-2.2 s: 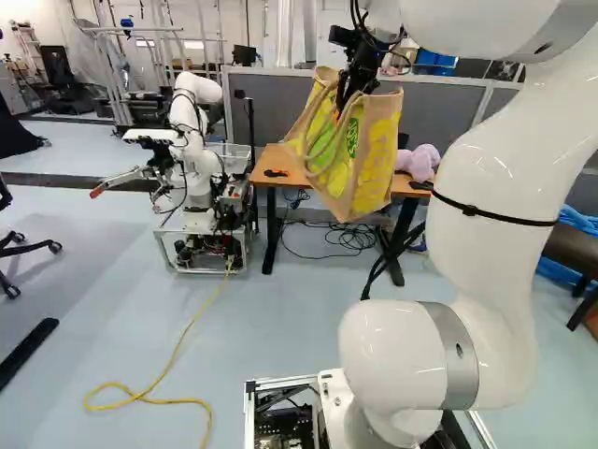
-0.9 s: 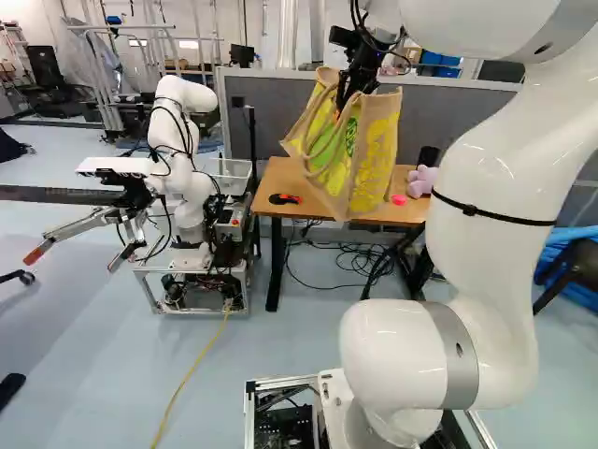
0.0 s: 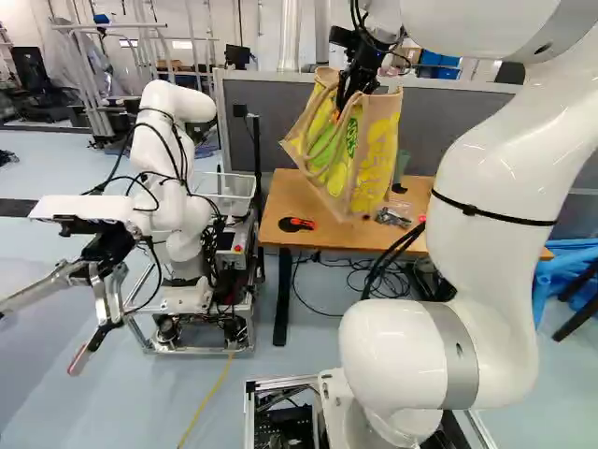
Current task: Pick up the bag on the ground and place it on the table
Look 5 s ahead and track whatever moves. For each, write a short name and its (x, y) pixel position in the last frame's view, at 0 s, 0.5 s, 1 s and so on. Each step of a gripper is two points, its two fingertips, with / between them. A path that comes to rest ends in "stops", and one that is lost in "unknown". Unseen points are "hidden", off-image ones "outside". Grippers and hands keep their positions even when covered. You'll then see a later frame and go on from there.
yellow printed jute tote bag: (347, 144) (345, 142) (345, 142) (344, 143) (342, 144) (340, 145) (333, 149) (325, 155) (320, 160) (317, 165) (313, 169)
robot's right gripper: (337, 128)/(338, 128) (335, 127)/(336, 128) (335, 127)/(336, 128) (335, 127)/(336, 128) (335, 128)/(336, 128) (333, 127)/(335, 127) (328, 132)/(329, 133) (319, 139)/(320, 140) (313, 145)/(314, 146) (309, 150)/(310, 150) (305, 148)/(314, 151)

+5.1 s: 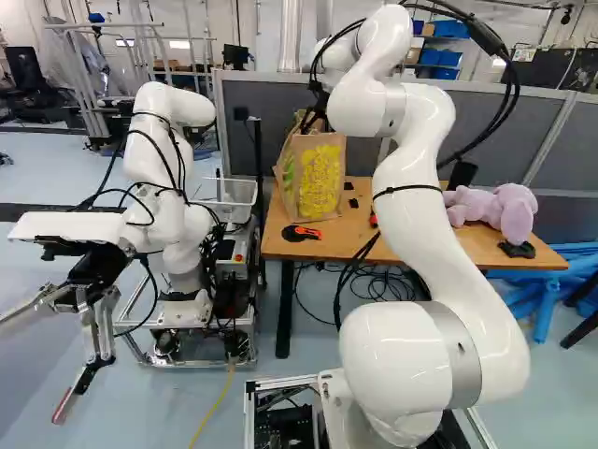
yellow printed jute tote bag: (312, 170) (311, 170) (311, 170) (310, 170) (310, 170) (310, 170) (310, 169) (308, 165) (307, 159) (306, 155) (305, 151)
robot's right gripper: (303, 146)/(316, 151) (296, 135)/(327, 144) (296, 125)/(328, 135) (297, 116)/(329, 126) (298, 105)/(330, 116) stops

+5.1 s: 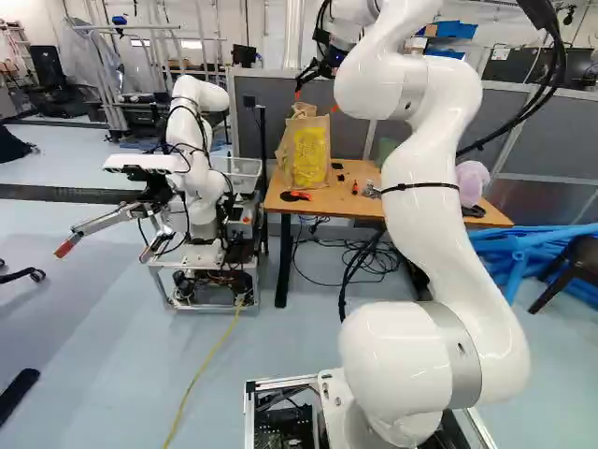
robot's right gripper: (298, 101)/(330, 112) (298, 101)/(330, 112) (298, 102)/(330, 113) (298, 103)/(331, 114) (299, 107)/(331, 117) (301, 114)/(333, 123) (303, 124)/(335, 131) (305, 137)/(338, 143) (307, 153)/(342, 157) (308, 169)/(345, 171) (309, 183)/(347, 184)

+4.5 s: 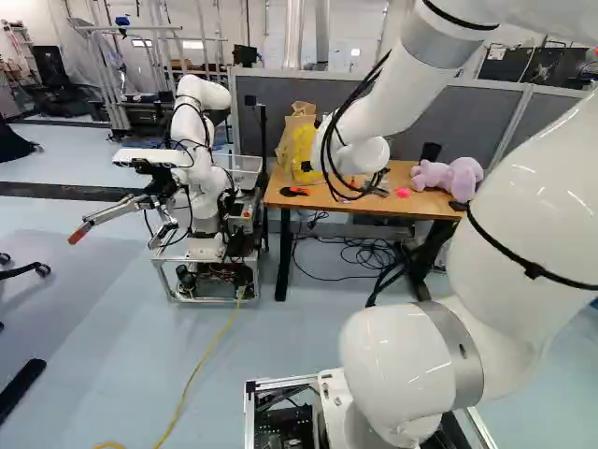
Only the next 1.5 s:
robot's right gripper: (308, 169)/(345, 171) (309, 183)/(347, 184) (309, 194)/(349, 193) (309, 200)/(350, 199)

